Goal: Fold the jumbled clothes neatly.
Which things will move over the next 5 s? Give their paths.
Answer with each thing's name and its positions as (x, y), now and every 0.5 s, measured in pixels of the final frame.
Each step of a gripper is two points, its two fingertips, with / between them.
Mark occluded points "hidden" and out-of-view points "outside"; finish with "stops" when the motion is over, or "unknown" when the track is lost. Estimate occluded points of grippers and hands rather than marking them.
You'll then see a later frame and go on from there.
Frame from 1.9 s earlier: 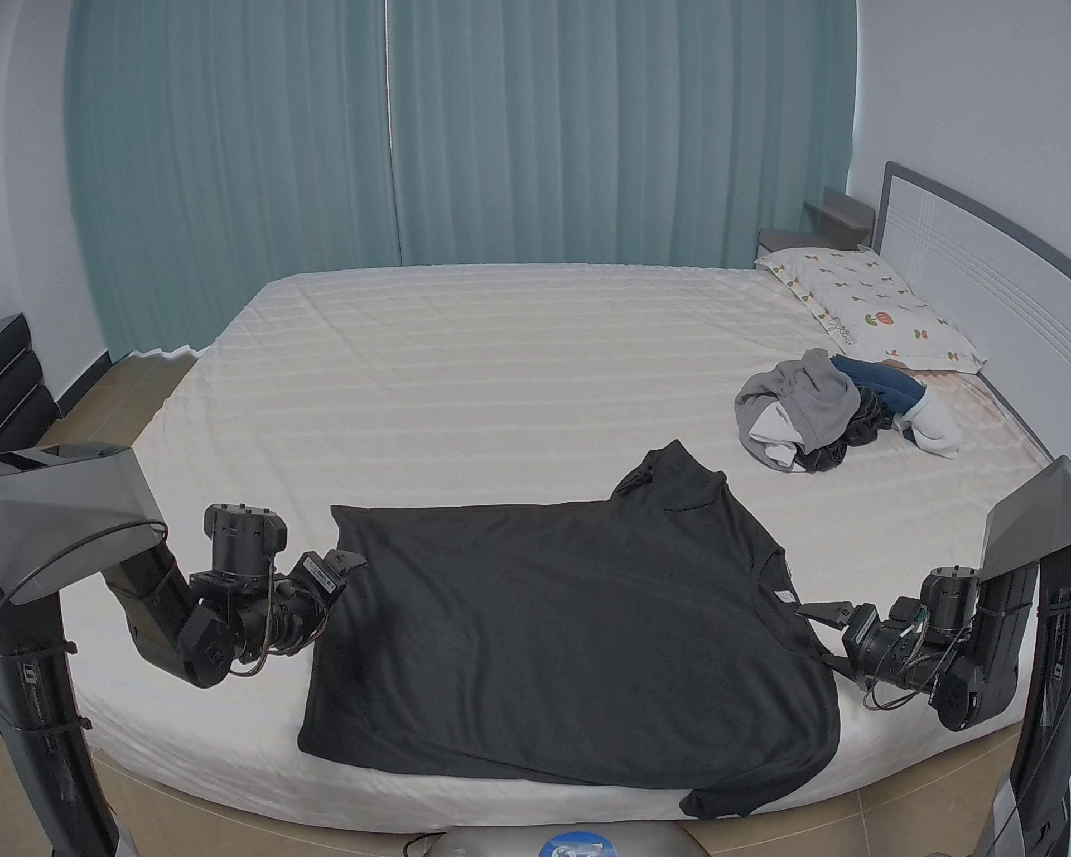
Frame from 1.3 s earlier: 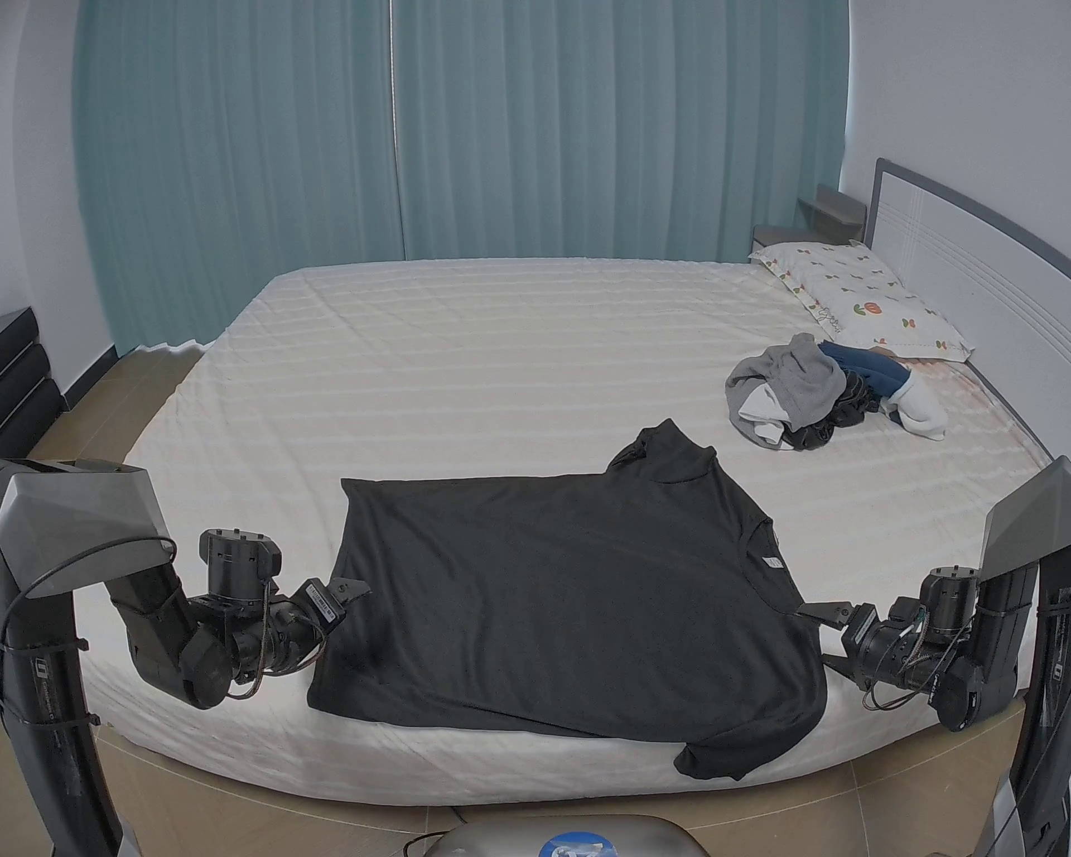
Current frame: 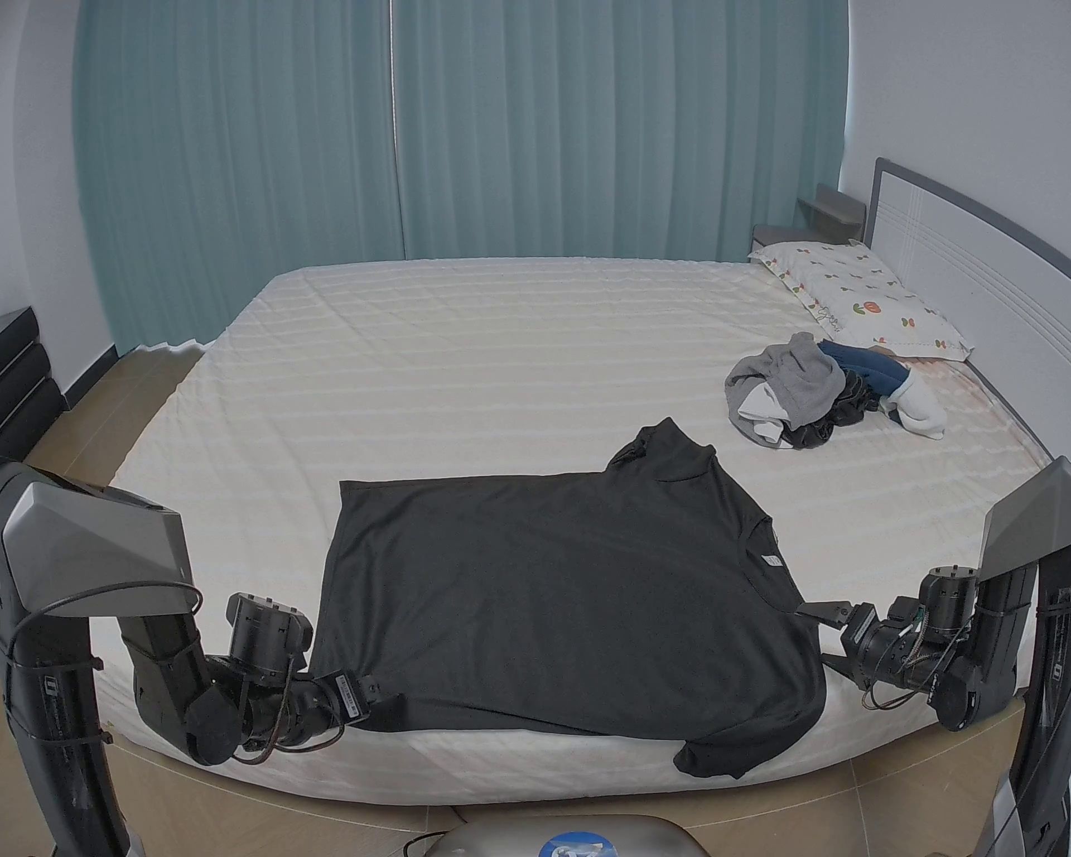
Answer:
robot's left gripper: (330, 709)/(395, 685) (305, 705)/(371, 682) (300, 688)/(359, 665) (312, 701)/(374, 692) (332, 698)/(342, 696) (321, 678)/(324, 676) stops
robot's right gripper: (804, 602)/(825, 649) (804, 603)/(825, 649) (804, 602)/(825, 649) (804, 602)/(825, 649) (804, 602)/(825, 649) (793, 608)/(822, 650) (783, 629)/(822, 660) (784, 640)/(814, 659) (792, 600)/(794, 601) (775, 553)/(779, 556) (772, 572)/(810, 602)

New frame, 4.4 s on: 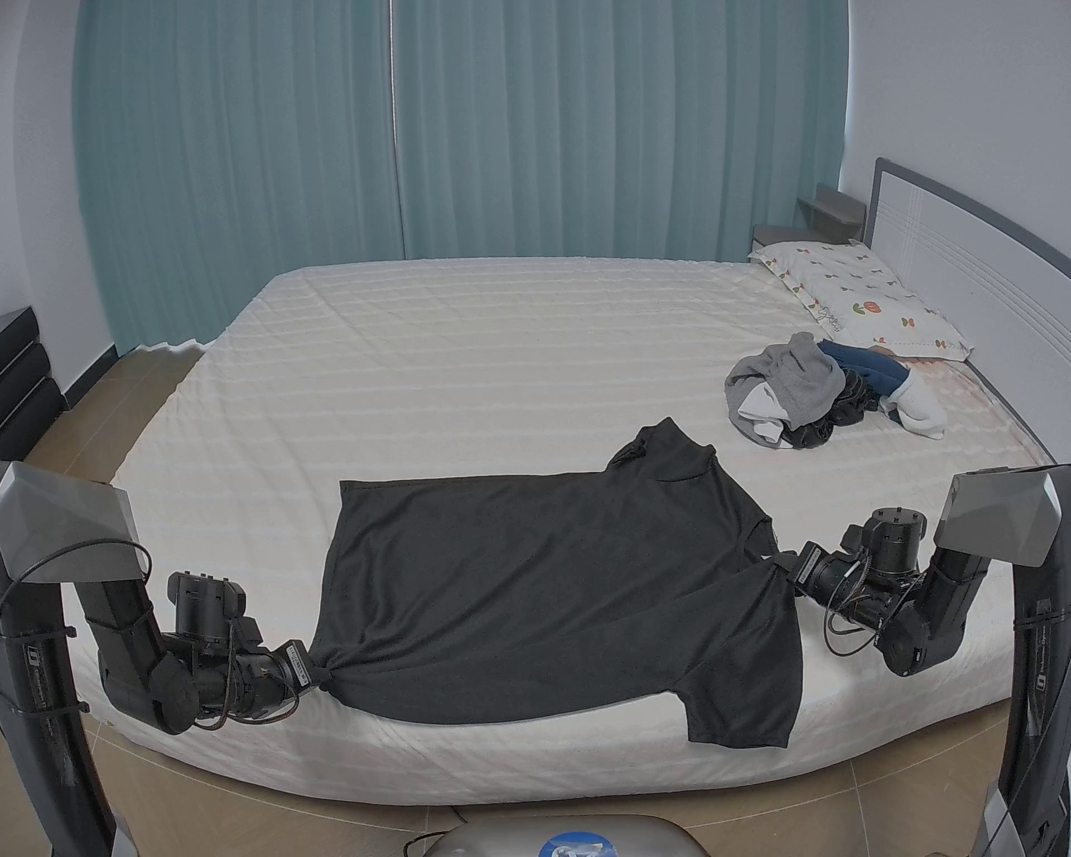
black T-shirt: (569, 591) (569, 591) (569, 591) (569, 591) (569, 591) (574, 599) (575, 610) (576, 622) (577, 633) (575, 606) (573, 580)
robot's left gripper: (325, 676)/(328, 673) (325, 676)/(328, 674) (325, 677)/(328, 674) (325, 677)/(329, 675) (325, 677)/(329, 675) (323, 682)/(327, 680) (310, 698)/(314, 697) (309, 712)/(313, 712) (308, 734)/(313, 734) (310, 683)/(314, 682) (314, 604)/(317, 600)
robot's right gripper: (781, 551)/(783, 553) (766, 562)/(804, 592) (773, 638)/(810, 665) (760, 661)/(800, 679) (789, 681)/(791, 682) (816, 699)/(819, 700) (826, 724)/(829, 724) (839, 738)/(841, 738) (845, 755)/(848, 754) (849, 686)/(852, 686) (824, 579)/(826, 580)

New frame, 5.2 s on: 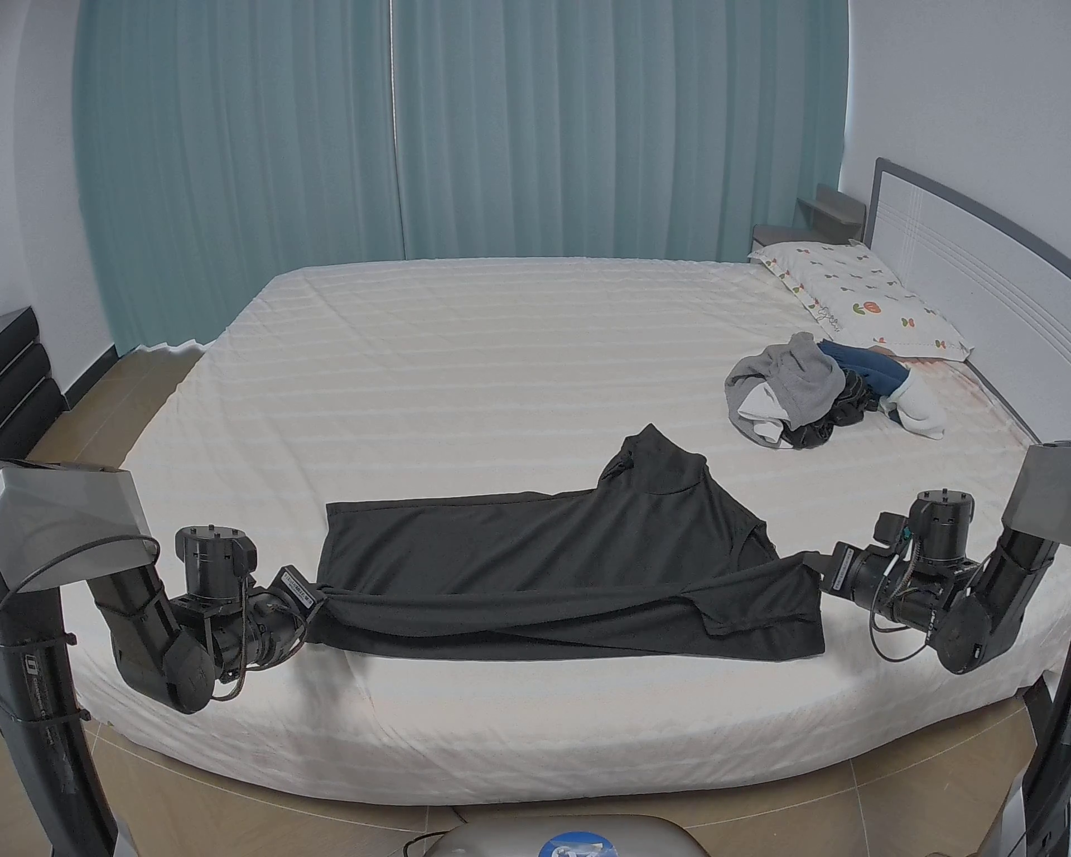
robot's left gripper: (319, 599)/(321, 596) (330, 593)/(333, 589) (319, 606)/(347, 544) (309, 602)/(330, 536) (310, 606)/(330, 538) (310, 605)/(330, 538) (310, 606)/(333, 540) (311, 612)/(349, 549) (337, 586)/(381, 527) (341, 601)/(388, 547) (334, 604)/(377, 560)
robot's right gripper: (811, 551)/(813, 552) (778, 526)/(781, 527) (759, 503)/(796, 541) (754, 538)/(785, 589) (724, 558)/(760, 606) (740, 574)/(741, 576) (761, 511)/(763, 514) (776, 471)/(777, 475) (767, 488)/(768, 492) stops

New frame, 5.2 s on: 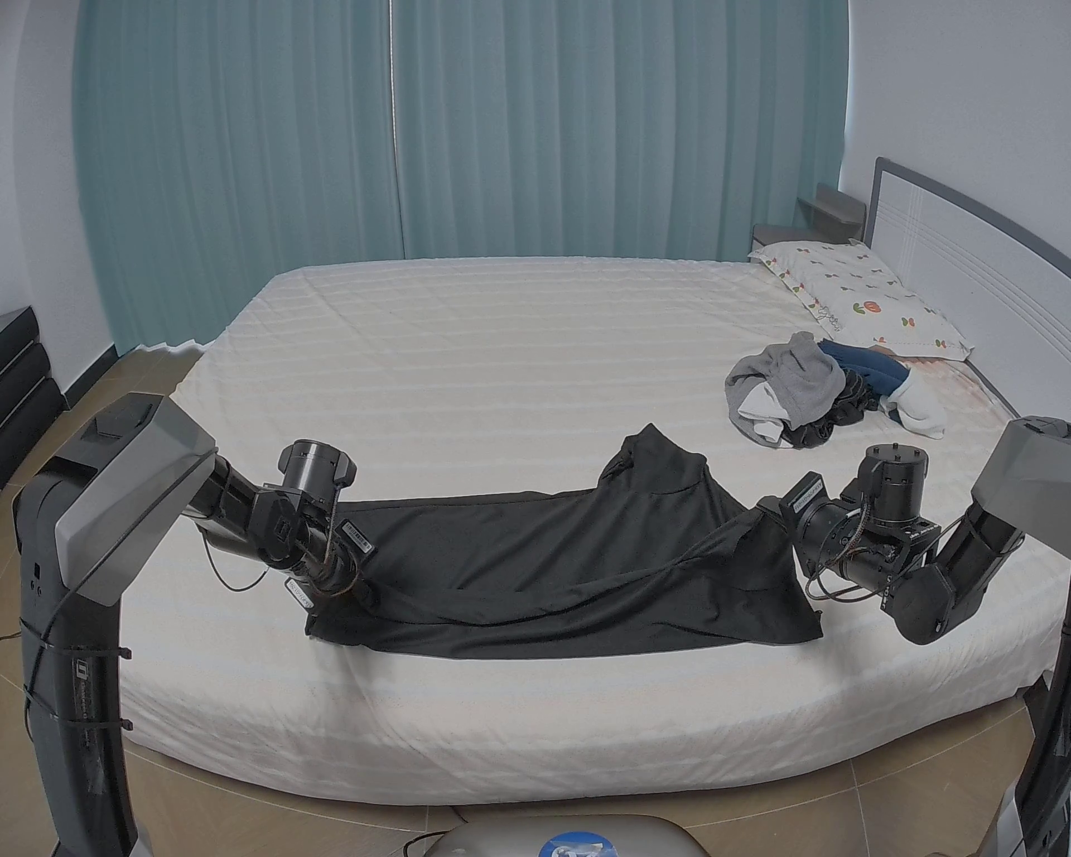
black T-shirt: (572, 566) (568, 569) (563, 572) (557, 577) (557, 568) (556, 562) (556, 571) (557, 582) stops
robot's left gripper: (349, 583)/(358, 574) (323, 564)/(326, 561) (288, 584)/(291, 581) (267, 630)/(270, 627) (249, 577)/(252, 572) (245, 573)/(247, 569) (256, 598)/(259, 595) (261, 645)/(264, 642) (292, 577)/(295, 574) (324, 556)/(326, 553) (329, 571)/(331, 568)
robot's right gripper: (764, 496)/(765, 499) (767, 494)/(769, 497) (790, 517)/(791, 520) (823, 574)/(825, 577) (833, 519)/(834, 522) (846, 517)/(847, 520) (844, 557)/(846, 560) (840, 613)/(842, 615) (796, 536)/(798, 538) (755, 545)/(757, 548) (751, 565)/(753, 567)

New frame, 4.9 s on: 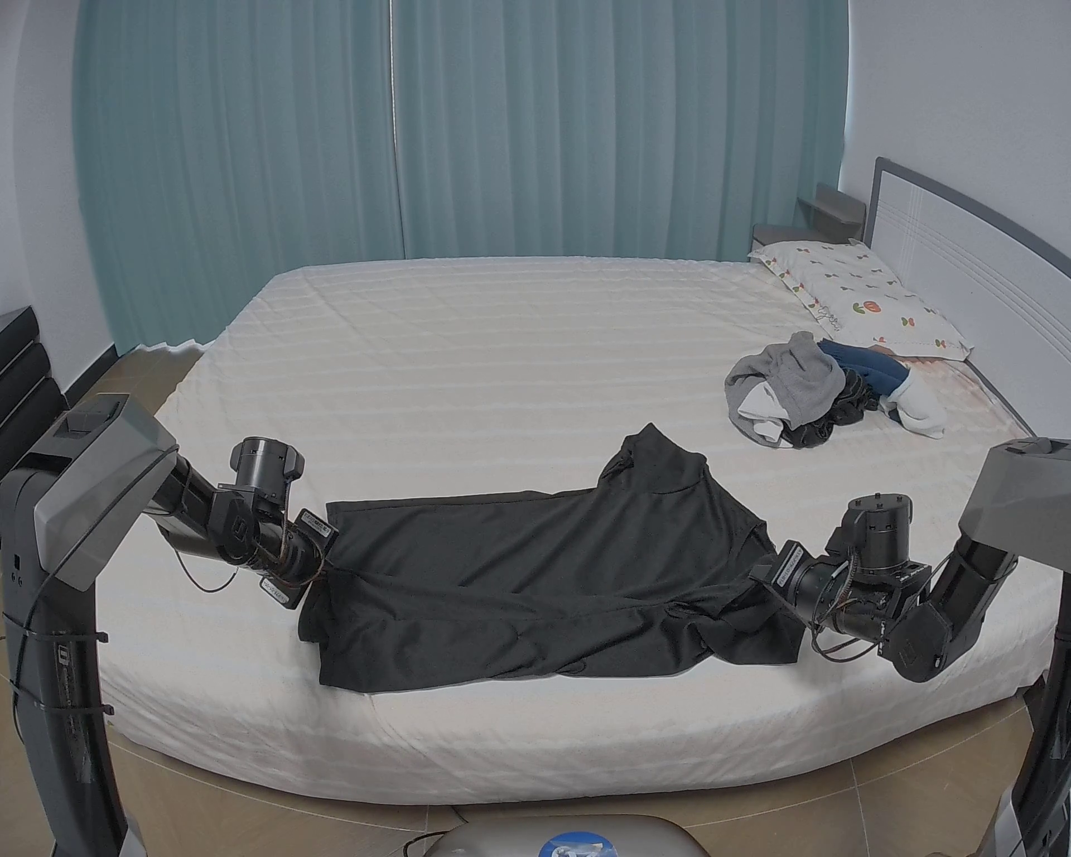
black T-shirt: (557, 583) (557, 583) (557, 583) (557, 583) (557, 583) (558, 589) (560, 624) (561, 639) stops
robot's left gripper: (329, 570)/(331, 567) (327, 580)/(334, 567) (305, 601)/(340, 540) (311, 620)/(358, 568) (331, 610)/(379, 563) (315, 586)/(347, 521) (303, 596)/(342, 540) (311, 660)/(361, 630) (325, 676)/(384, 659) (320, 689)/(380, 674) (324, 687)/(387, 676)
robot's right gripper: (756, 565)/(758, 567) (737, 618)/(757, 632) (758, 567)/(804, 609) (780, 537)/(817, 586) (772, 549)/(808, 597) (771, 551)/(807, 600) (770, 552)/(807, 600) (767, 554)/(804, 602) stops

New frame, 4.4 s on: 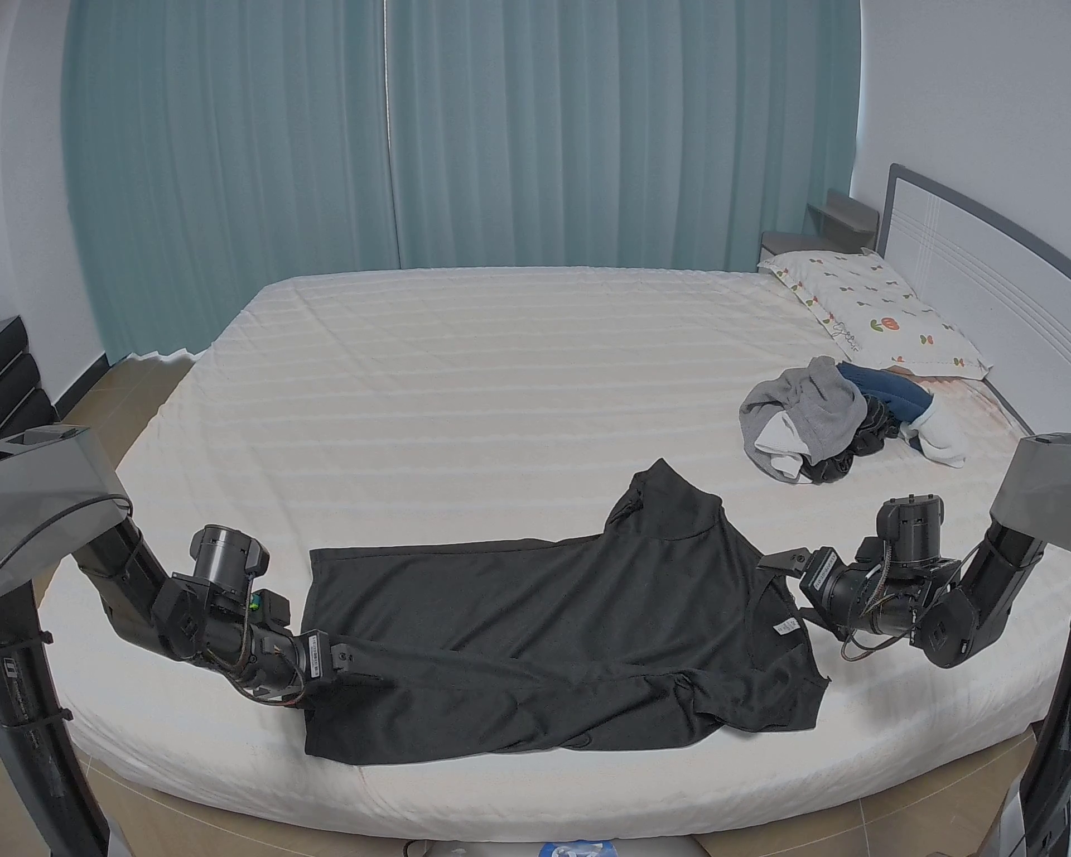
robot's left gripper: (319, 687)/(379, 671) (324, 686)/(387, 674) (330, 694)/(384, 687) (340, 674)/(344, 673) (331, 676)/(334, 675) (314, 700)/(377, 682) (333, 710)/(391, 688) (334, 692)/(387, 662) (327, 695)/(385, 668) (342, 680)/(349, 677) (324, 654)/(327, 652)

